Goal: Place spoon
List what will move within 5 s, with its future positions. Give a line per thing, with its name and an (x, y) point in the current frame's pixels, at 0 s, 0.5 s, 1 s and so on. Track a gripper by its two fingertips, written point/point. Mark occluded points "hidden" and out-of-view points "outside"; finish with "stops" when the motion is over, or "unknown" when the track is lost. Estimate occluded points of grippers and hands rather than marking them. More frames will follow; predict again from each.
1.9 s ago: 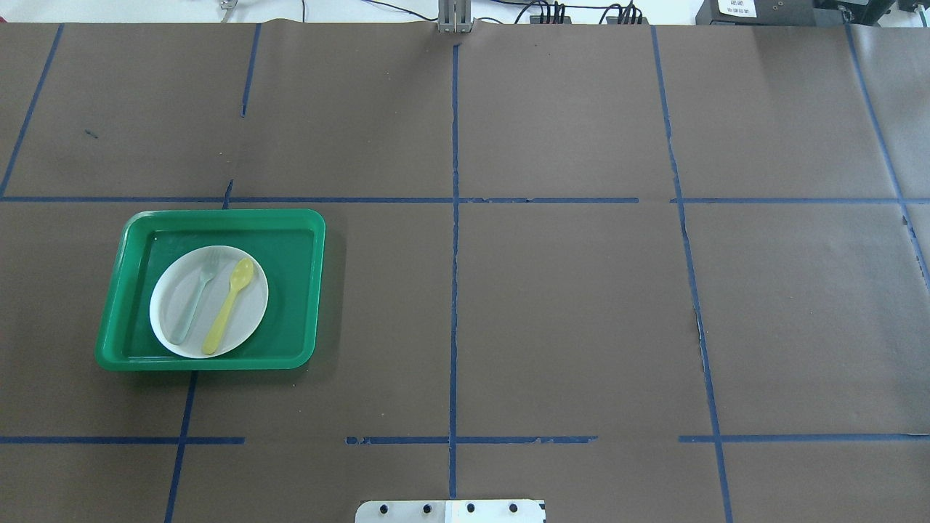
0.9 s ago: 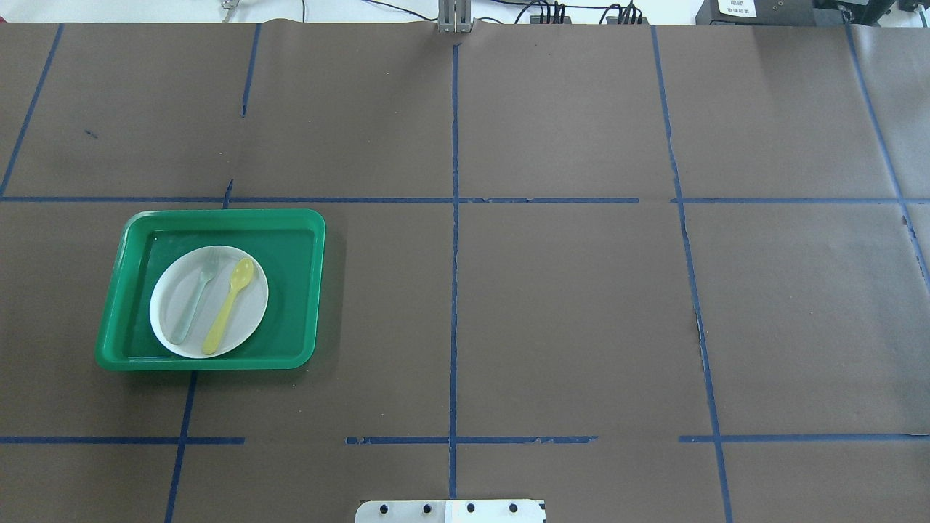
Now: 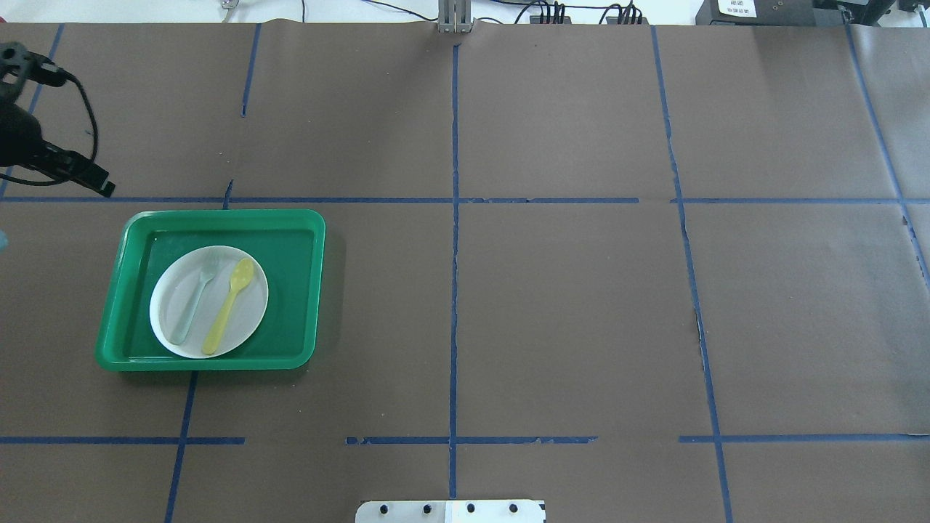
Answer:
yellow plastic spoon: (230, 304) (230, 304) (230, 304) (230, 304) (230, 304) (230, 304) (239, 300) (257, 293) (276, 286) (284, 285) (285, 287)
robot's left gripper: (60, 176)/(106, 192) (180, 233)/(221, 247) (208, 279)/(247, 293) (214, 293)/(250, 306) (217, 299)/(249, 311) (221, 303)/(244, 311) (224, 308)/(232, 311) (236, 302)/(244, 304) (276, 289)/(285, 290) (283, 288)/(291, 288) (277, 290)/(298, 290)

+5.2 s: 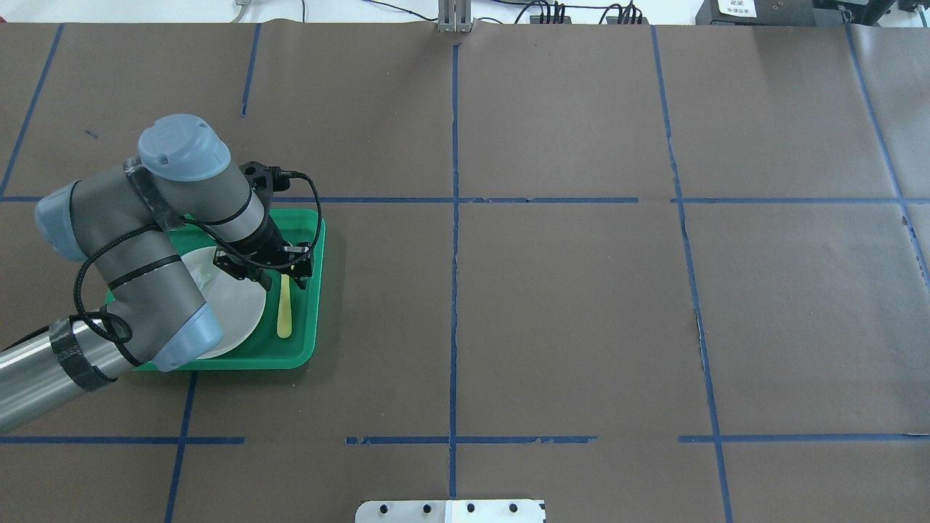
robot's left gripper: (273, 286)/(303, 285) (236, 223)/(269, 219) (86, 169)/(121, 167) outside outside outside outside outside outside outside outside

